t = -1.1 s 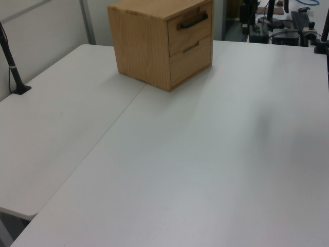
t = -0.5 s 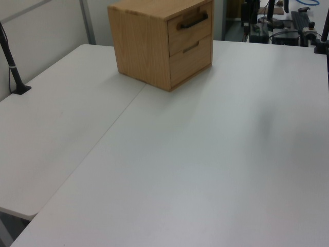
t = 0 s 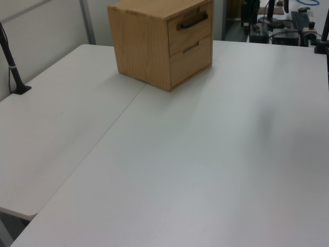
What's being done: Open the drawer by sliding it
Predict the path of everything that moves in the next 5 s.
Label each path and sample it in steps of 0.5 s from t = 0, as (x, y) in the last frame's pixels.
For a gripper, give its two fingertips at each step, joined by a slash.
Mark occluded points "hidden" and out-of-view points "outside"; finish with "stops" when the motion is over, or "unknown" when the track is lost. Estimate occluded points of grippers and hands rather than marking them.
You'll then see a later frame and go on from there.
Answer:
gripper: (254, 25)/(247, 34) (253, 26)/(247, 34) (253, 26)/(247, 34) (254, 25)/(247, 34) (251, 22)/(241, 29) (250, 18)/(236, 21) (240, 11)/(220, 4) (227, 15)/(209, 3) (222, 13)/outside (216, 10)/outside (211, 16)/(197, 2)

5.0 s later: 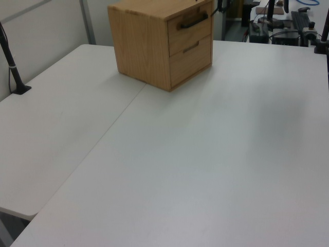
wooden drawer with black handle: (171, 26) (171, 26) (171, 26) (171, 26) (172, 26) (179, 28) (191, 29) (204, 31) (212, 32) (219, 34) (220, 34)
gripper: (210, 17)/(197, 4) (207, 26)/(196, 15) (204, 28)/(194, 18) (199, 26)/(196, 23) (199, 26)/(196, 23) (208, 27)/(205, 25) (224, 29)/(221, 27) (241, 31)/(237, 29) (249, 32)/(244, 30) (259, 34)/(253, 32) (271, 31)/(251, 27)

